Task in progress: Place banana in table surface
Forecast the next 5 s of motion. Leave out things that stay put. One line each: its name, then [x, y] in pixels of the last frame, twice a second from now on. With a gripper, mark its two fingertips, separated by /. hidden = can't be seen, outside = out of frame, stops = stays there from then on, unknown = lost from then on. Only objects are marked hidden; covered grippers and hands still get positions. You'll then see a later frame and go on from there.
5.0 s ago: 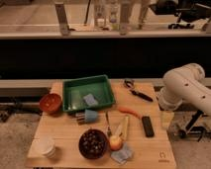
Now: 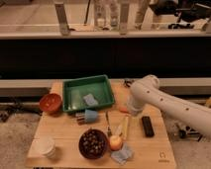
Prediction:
pale yellow banana peel: [123, 129] [123, 129] [123, 129] [123, 129] [123, 129] [123, 129] [123, 129] [122, 128] [122, 127] [120, 126] [120, 123]
robot's right gripper: [132, 125]/[122, 105] [131, 125]/[122, 105] [130, 126]/[123, 106] [130, 128]/[123, 108] [129, 128]/[123, 108] [129, 129]/[123, 109] [128, 129]/[122, 109] [127, 128]/[122, 110] [126, 128]/[122, 111] [124, 123]/[122, 116] [124, 119]/[123, 114]

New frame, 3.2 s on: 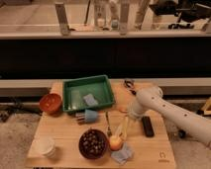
pale yellow banana peel: [123, 129] [122, 128] [121, 127] [120, 126] [120, 123] [120, 121] [120, 121] [119, 120] [119, 120] [118, 115] [117, 108]
robot's right gripper: [127, 128]/[122, 110] [126, 127]/[122, 111] [125, 127]/[122, 113] [123, 121]/[122, 118] [125, 120]/[122, 111] [124, 119]/[121, 111] [122, 115]/[122, 113] [122, 114]/[122, 112] [122, 114]/[121, 112] [122, 109]/[121, 107] [122, 99]/[122, 98]

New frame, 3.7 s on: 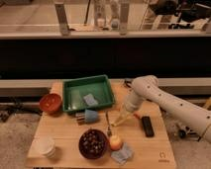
pale yellow banana peel: [119, 120] [119, 120] [118, 112] [118, 108] [118, 105] [119, 103] [123, 107] [127, 114] [125, 125] [122, 129] [121, 129]
robot's right gripper: [122, 114]/[121, 112] [122, 113]/[122, 112] [122, 105]/[121, 103] [123, 97]/[122, 96] [125, 96]/[124, 95] [125, 97]/[125, 96] [127, 102]/[127, 101] [131, 109]/[130, 108] [129, 121]/[127, 117] [128, 130]/[119, 115] [129, 131]/[118, 113]

